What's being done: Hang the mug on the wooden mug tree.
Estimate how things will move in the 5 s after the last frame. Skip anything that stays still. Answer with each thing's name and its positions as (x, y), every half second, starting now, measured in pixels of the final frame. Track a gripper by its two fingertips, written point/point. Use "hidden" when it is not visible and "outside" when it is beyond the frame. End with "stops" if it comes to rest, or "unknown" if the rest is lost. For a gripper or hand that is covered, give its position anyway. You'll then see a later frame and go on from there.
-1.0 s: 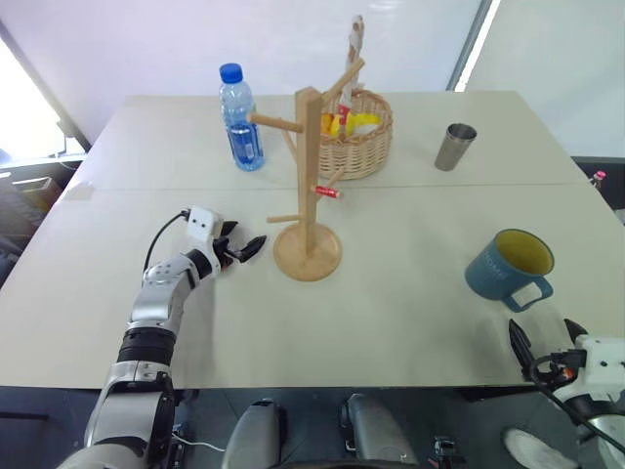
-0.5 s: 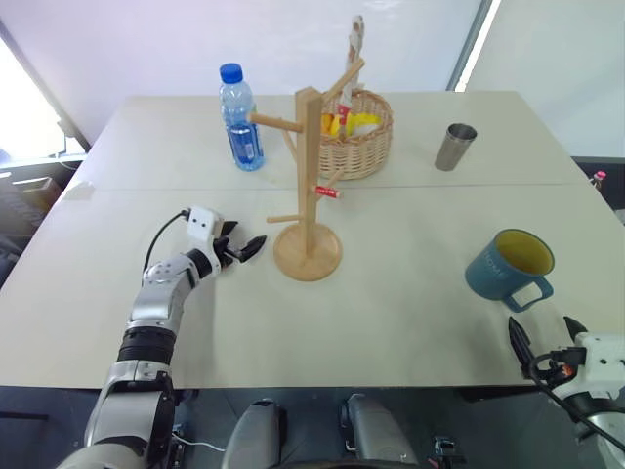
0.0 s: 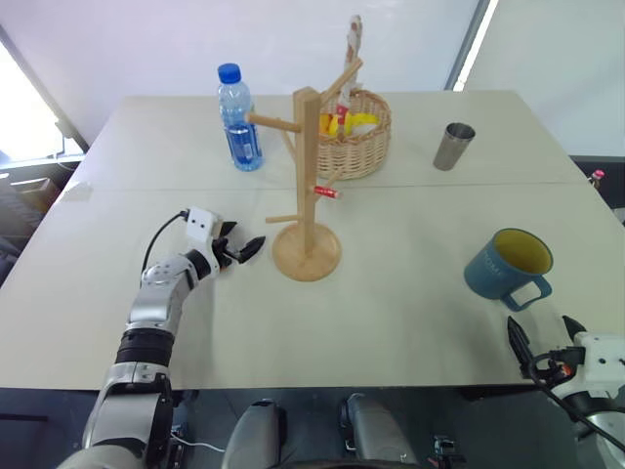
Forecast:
blue mug with yellow interior: (505, 266) (505, 266) (505, 266) (505, 266) (505, 266) (501, 264) (481, 270) (418, 258) (360, 243) (311, 229) (306, 228)
left gripper: (237, 222)/(266, 236) (246, 247)/(269, 268) (319, 281)/(330, 325) (345, 284)/(354, 335) (352, 285)/(359, 338) (353, 278)/(364, 331) (351, 274)/(363, 324) (315, 257)/(332, 303) (280, 241)/(299, 283) (251, 227)/(272, 265) (246, 222)/(268, 260)
right gripper: (509, 316)/(562, 316) (507, 316)/(561, 316) (492, 309)/(546, 310) (501, 297)/(538, 302) (510, 288)/(518, 296) (507, 290)/(516, 292) (506, 282)/(514, 282) (446, 251)/(452, 248) (386, 220)/(391, 214) (337, 192)/(341, 186) (330, 197)/(334, 180)

